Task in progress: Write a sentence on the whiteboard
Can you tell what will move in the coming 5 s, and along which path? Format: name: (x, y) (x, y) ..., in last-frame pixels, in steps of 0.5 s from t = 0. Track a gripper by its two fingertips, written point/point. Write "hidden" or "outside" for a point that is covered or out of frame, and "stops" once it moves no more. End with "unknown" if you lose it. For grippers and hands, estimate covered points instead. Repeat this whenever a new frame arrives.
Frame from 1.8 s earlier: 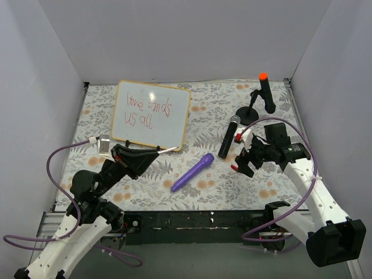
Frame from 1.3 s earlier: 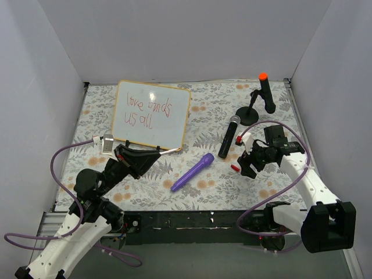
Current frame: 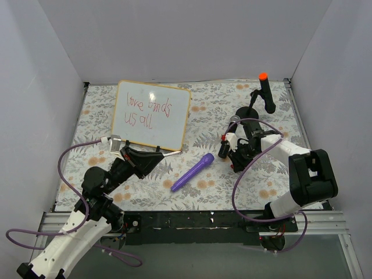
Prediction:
white marker: (166, 155) (170, 158) (175, 162) (182, 166) (188, 168) (195, 170) (197, 170) (199, 170) stops
red marker cap: (235, 168) (234, 168) (233, 168) (229, 170) (223, 172) (218, 174) stops
robot's left gripper: (162, 153)/(163, 154) (166, 157)/(167, 158) (171, 161)/(172, 161) (179, 166)/(179, 166) (186, 169)/(187, 169) (192, 168)/(193, 168) (196, 167)/(197, 167) (197, 168)/(198, 168) stops
robot's right gripper: (234, 171)/(236, 168) (235, 170)/(236, 167) (235, 168)/(235, 168) (231, 171)/(231, 171) (224, 174)/(224, 174) (218, 174)/(218, 174) stops

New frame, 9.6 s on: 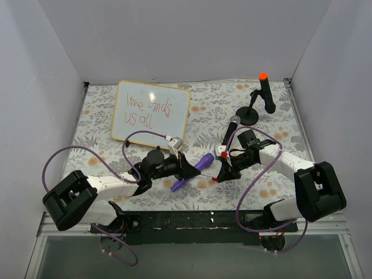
white marker: (202, 174) (202, 175) (202, 175) (202, 176) (203, 176) (206, 176) (210, 179) (212, 179) stops
red marker cap: (216, 179) (216, 179) (216, 179) (216, 179) (216, 180) (217, 180) (219, 181) (220, 182) stops
robot's left gripper: (200, 171)/(201, 172) (199, 171)/(200, 172) (199, 171)/(200, 172) (199, 173)/(200, 173) (200, 173)/(201, 174) (203, 174)/(204, 174) (209, 177)/(210, 177) stops

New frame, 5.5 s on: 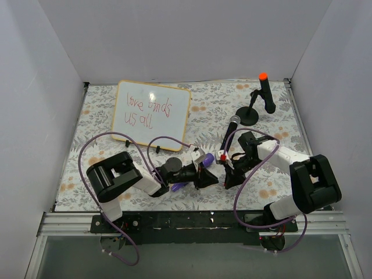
white marker: (219, 183) (225, 184) (231, 185) (234, 184) (230, 179) (226, 180) (222, 184) (217, 181) (203, 175) (187, 173) (171, 174)
red marker cap: (228, 185) (234, 186) (240, 187) (242, 187) (238, 182) (235, 183) (230, 186) (226, 184) (213, 177) (197, 174) (182, 173)
robot's left gripper: (218, 179)/(219, 181) (224, 181)/(225, 183) (231, 183)/(232, 184) (234, 182)/(235, 184) (229, 177)/(230, 179) (226, 179)/(226, 180) (221, 181)/(222, 183) (215, 179)/(216, 180) (202, 173)/(203, 174) (173, 160)/(174, 160) (160, 166)/(162, 165)
robot's right gripper: (223, 187)/(223, 186) (229, 189)/(229, 188) (235, 190)/(235, 189) (237, 190)/(237, 189) (232, 184)/(232, 183) (225, 181)/(224, 176) (221, 178)/(220, 173) (221, 179)/(220, 174) (224, 175)/(222, 169) (226, 173)/(225, 167) (227, 172)/(226, 166)

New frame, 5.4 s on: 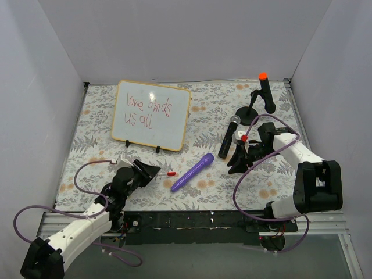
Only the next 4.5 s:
robot's left gripper: (155, 171)/(159, 167) (148, 173)/(157, 164) (140, 178)/(151, 165) (135, 163)/(151, 152) (132, 116)/(153, 111) (134, 110)/(154, 108) (133, 111)/(153, 108) (134, 113)/(155, 110) (135, 116)/(156, 114) (135, 116)/(155, 114)
robot's right gripper: (228, 171)/(227, 165) (230, 170)/(230, 163) (232, 168)/(232, 161) (236, 166)/(237, 159) (253, 136)/(267, 119) (262, 113)/(283, 104) (265, 110)/(287, 103) stops

